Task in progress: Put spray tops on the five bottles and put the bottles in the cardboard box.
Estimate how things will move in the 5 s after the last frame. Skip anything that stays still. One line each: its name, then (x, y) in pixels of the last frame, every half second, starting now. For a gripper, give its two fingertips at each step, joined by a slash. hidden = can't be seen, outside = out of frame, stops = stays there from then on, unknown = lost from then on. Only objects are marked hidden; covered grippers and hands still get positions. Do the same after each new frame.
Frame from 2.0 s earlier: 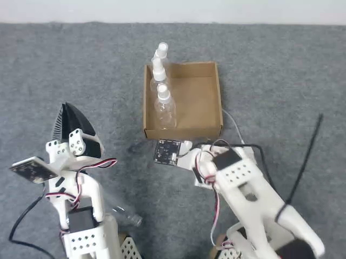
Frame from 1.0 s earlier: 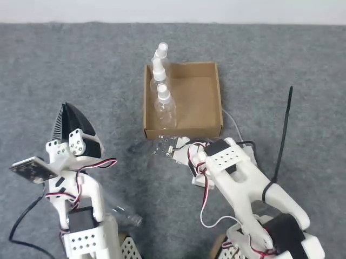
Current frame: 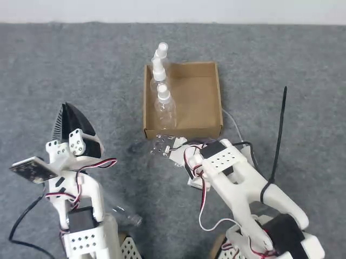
clear plastic bottle: hidden hidden hidden (223, 118) (235, 113) (259, 108) (286, 106) (311, 108) (321, 111) stops
left gripper: (63, 104)/(67, 103) (63, 104)/(67, 103) (63, 104)/(67, 103) (63, 104)/(67, 103) (63, 104)/(67, 103) (65, 103)/(69, 102) (74, 102)/(78, 101) (90, 100)/(94, 99) (113, 100)/(117, 100) (140, 110)/(145, 111) (162, 119)/(171, 123)
right gripper: (192, 176)/(205, 155) (190, 168)/(206, 149) (194, 156)/(213, 138) (205, 139)/(229, 127) (222, 126)/(249, 118) (242, 115)/(269, 116) (267, 106)/(291, 115) (294, 103)/(312, 118) (304, 105)/(320, 122) stops

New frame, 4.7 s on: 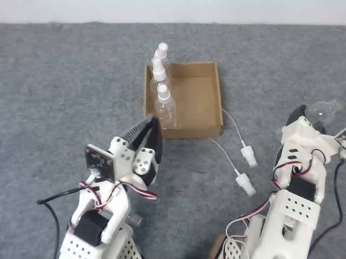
left gripper: (152, 117)/(157, 118) (169, 120)/(181, 126) (184, 119)/(203, 131) (215, 134)/(229, 150) (231, 150)/(242, 171) (234, 164)/(243, 187) (232, 170)/(241, 192) (234, 173)/(241, 193) (236, 173)/(243, 192) (237, 175)/(242, 190) (240, 174)/(245, 188)

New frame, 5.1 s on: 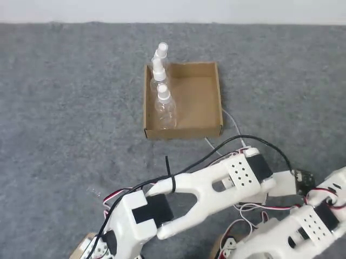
white spray top with tube: (243, 144) (243, 144) (243, 144) (243, 144) (243, 144) (243, 144) (243, 144) (243, 144) (243, 144) (246, 143) (251, 141)
left gripper: (241, 174)/(246, 187) (241, 165)/(247, 183) (241, 166)/(249, 190) (239, 169)/(246, 194) (241, 169)/(248, 191) (242, 168)/(249, 189) (238, 168)/(245, 190) (238, 166)/(245, 188) (244, 160)/(253, 181) (248, 158)/(257, 179) (250, 161)/(259, 180)

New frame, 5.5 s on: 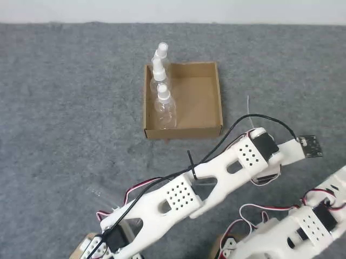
white spray top with tube: (238, 175) (238, 175) (238, 174) (238, 175) (238, 175) (238, 174) (238, 173) hidden hidden hidden (228, 117)
left gripper: (253, 163)/(260, 181) (252, 163)/(258, 179) (250, 163)/(257, 178) (248, 168)/(253, 185) (250, 170)/(254, 181) (250, 169)/(254, 180) (250, 167)/(254, 179) (251, 155)/(257, 168) (247, 136)/(255, 148) (239, 125)/(248, 138) (220, 115)/(233, 129)
right gripper: outside outside outside outside outside outside outside outside (334, 145)/(345, 160) (318, 124)/(338, 134) (293, 110)/(320, 116)

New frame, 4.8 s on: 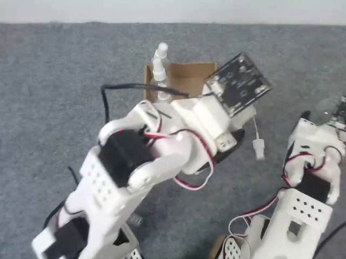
clear plastic bottle: (328, 111) (290, 110) (252, 109) (223, 113) (206, 124) (188, 135) (176, 145) (169, 150) stops
white spray top with tube: (241, 119) (209, 115) (177, 112) (147, 111) (119, 115) (90, 119) (88, 118) (102, 117) (111, 117) (101, 120) (107, 117)
left gripper: (234, 118)/(244, 132) (201, 111)/(217, 124) (168, 105)/(190, 116) (136, 104)/(163, 112) (106, 110)/(134, 111) (75, 116)/(106, 111) (72, 115)/(103, 110) (89, 114)/(117, 109) (99, 113)/(126, 109) (86, 118)/(117, 113) (94, 114)/(122, 110)
right gripper: (308, 111)/(334, 119) (271, 109)/(300, 112) (233, 107)/(266, 105) (204, 111)/(238, 104) (188, 124)/(218, 113) (172, 137)/(198, 122) (161, 148)/(184, 129) (152, 155)/(174, 134) (148, 158)/(169, 136) (148, 158)/(169, 136) (148, 155)/(170, 132)

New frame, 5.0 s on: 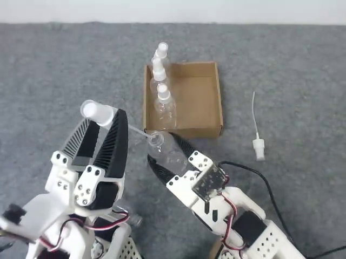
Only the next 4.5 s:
clear plastic bottle: (168, 152) (169, 153) (170, 153) (173, 152) (174, 152) (174, 152) (175, 151) (176, 150) (178, 150) (181, 153)
white spray top with tube: (107, 117) (125, 120) (142, 124) (156, 131) (163, 137) (163, 140) (163, 139) (165, 137) (170, 137) (177, 143)
left gripper: (94, 114)/(122, 110) (113, 115)/(140, 113) (130, 117)/(155, 119) (146, 123)/(168, 128) (154, 130)/(181, 140) (139, 129)/(173, 140) (109, 122)/(148, 127) (103, 116)/(139, 116) (124, 118)/(158, 123) (137, 124)/(169, 133)
right gripper: (148, 155)/(170, 132) (149, 158)/(170, 134) (150, 160)/(172, 136) (153, 157)/(175, 135) (154, 155)/(175, 134) (154, 154)/(176, 134) (155, 153)/(177, 133) (157, 150)/(179, 131) stops

